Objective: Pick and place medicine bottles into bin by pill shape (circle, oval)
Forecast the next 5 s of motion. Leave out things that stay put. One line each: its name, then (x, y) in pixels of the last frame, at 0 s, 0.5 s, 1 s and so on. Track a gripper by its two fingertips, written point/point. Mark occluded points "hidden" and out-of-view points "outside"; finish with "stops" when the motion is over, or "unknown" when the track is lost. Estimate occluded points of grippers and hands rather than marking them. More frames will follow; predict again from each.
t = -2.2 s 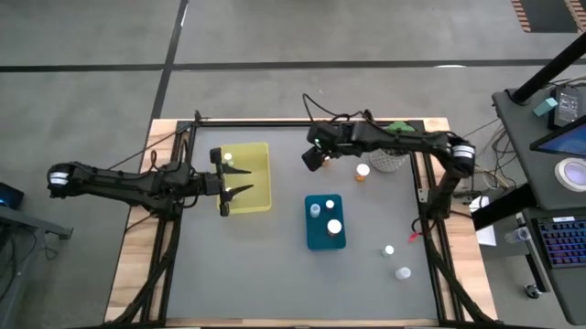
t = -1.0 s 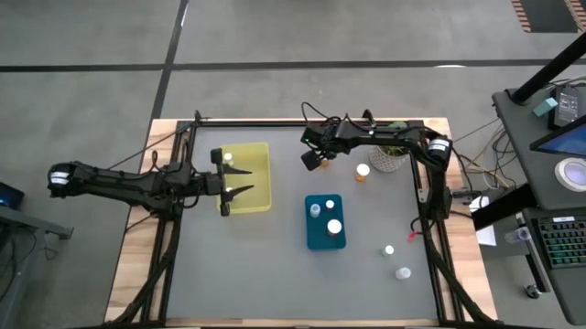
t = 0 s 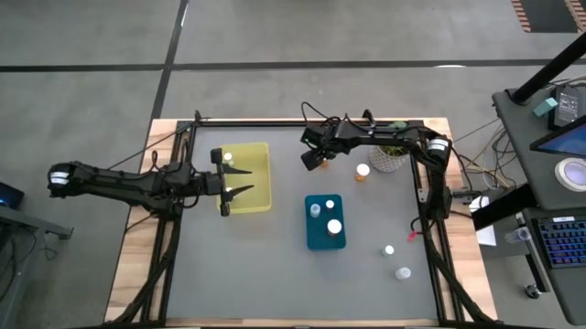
amber pill bottle with white cap: (325, 161) hidden hidden (317, 213) hidden hidden hidden hidden hidden (319, 224) (319, 224)
robot's right gripper: (318, 156)/(327, 150) (317, 153)/(327, 148) (314, 183)/(323, 174) (317, 218)/(323, 206) (316, 226)/(321, 214) (314, 230)/(319, 218) (314, 230)/(319, 218) (315, 231)/(321, 215) (315, 227)/(322, 211) (328, 238)/(338, 227) (367, 251)/(381, 241)

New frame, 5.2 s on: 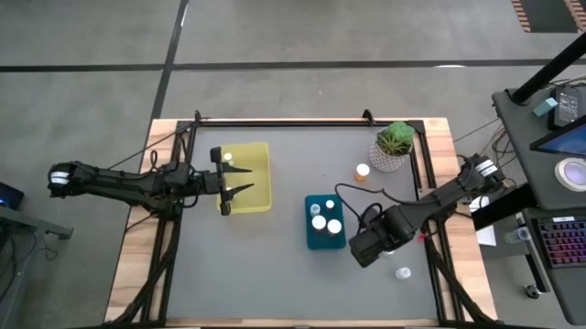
small white bottle: (387, 250) hidden hidden hidden hidden hidden hidden (341, 189) (308, 169) (283, 167) (268, 169)
robot's right gripper: (372, 253)/(387, 243) (383, 254)/(398, 243) (382, 255)/(396, 246) (382, 256)/(394, 249) (385, 256)/(392, 252) (386, 255)/(392, 252) (378, 228)/(384, 225) (337, 195)/(342, 190) (308, 174)/(311, 169) (284, 171)/(287, 165) (270, 170)/(273, 164)

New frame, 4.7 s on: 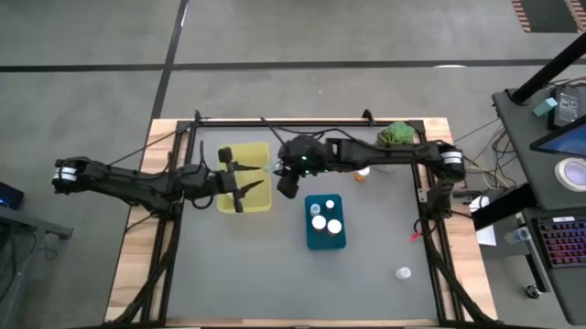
small white bottle: (275, 168) (264, 169) hidden hidden hidden hidden (258, 187) stops
robot's left gripper: (261, 169)/(263, 180) (250, 162)/(253, 173) stops
robot's right gripper: (275, 171)/(278, 164) (266, 173)/(268, 167) (259, 180)/(261, 174) (260, 186)/(262, 180) (262, 188)/(264, 182) (260, 189)/(263, 180) (262, 187)/(266, 177) (290, 191)/(294, 180) (319, 191)/(326, 181) (347, 181)/(356, 174) (360, 177)/(369, 170)

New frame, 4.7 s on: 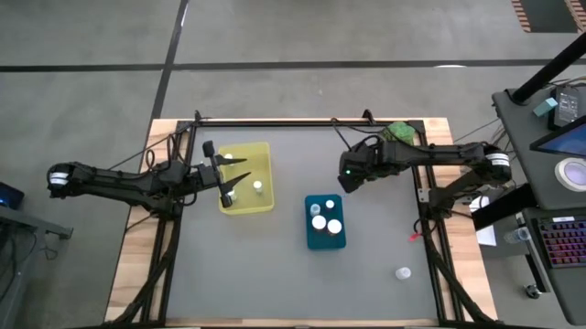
amber pill bottle with white cap: hidden hidden (362, 173) (362, 173) (362, 173) (362, 173) (361, 173) (357, 175) (348, 179) (339, 184) (328, 210)
robot's left gripper: (247, 160)/(251, 171) (247, 160)/(251, 171) (266, 160)/(269, 171) (282, 159)/(286, 169) stops
robot's right gripper: (355, 175)/(365, 169) (361, 180)/(370, 173) (360, 175)/(369, 168) (355, 170)/(368, 167) (354, 172)/(371, 171) (355, 169)/(372, 169) (352, 170)/(368, 169) (353, 170)/(365, 169) (353, 168)/(364, 166) (336, 177)/(345, 169) (321, 217)/(322, 204)

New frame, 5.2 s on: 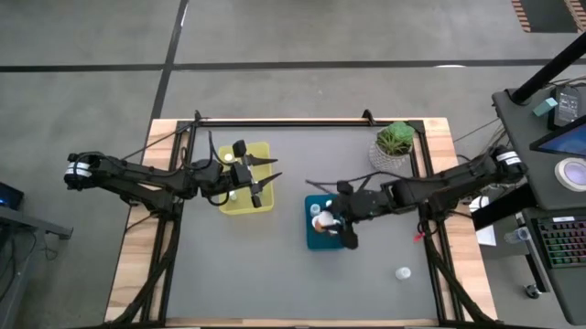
amber pill bottle with white cap: (324, 221) (322, 240) (320, 239) stops
robot's right gripper: (322, 228)/(321, 214) (321, 249)/(318, 235) (318, 248)/(316, 234) (318, 245)/(315, 231) (316, 246)/(314, 233) (317, 248)/(314, 229) (321, 242)/(321, 225) (337, 265)/(342, 256) (370, 286)/(383, 279) (386, 277)/(401, 271) (397, 276)/(413, 270)

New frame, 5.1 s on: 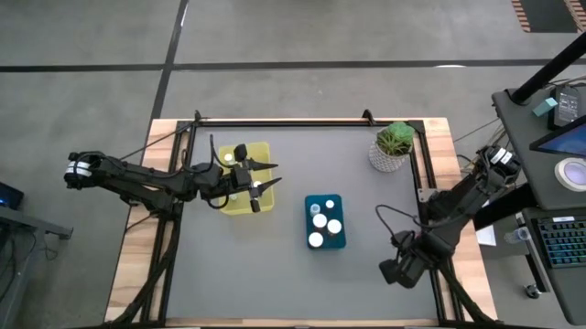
larger white bottle: hidden hidden hidden hidden hidden (353, 259) (352, 210) (350, 197) (345, 175) (348, 171) (343, 177)
robot's right gripper: (400, 278)/(415, 272) (398, 279)/(414, 274) (399, 280)/(412, 275) (402, 279)/(410, 276) (370, 279)/(372, 273) (364, 266)/(359, 256) (358, 211)/(355, 200) (362, 204)/(358, 193) (350, 179)/(352, 172) (356, 177)/(354, 172) (349, 185)/(347, 179)

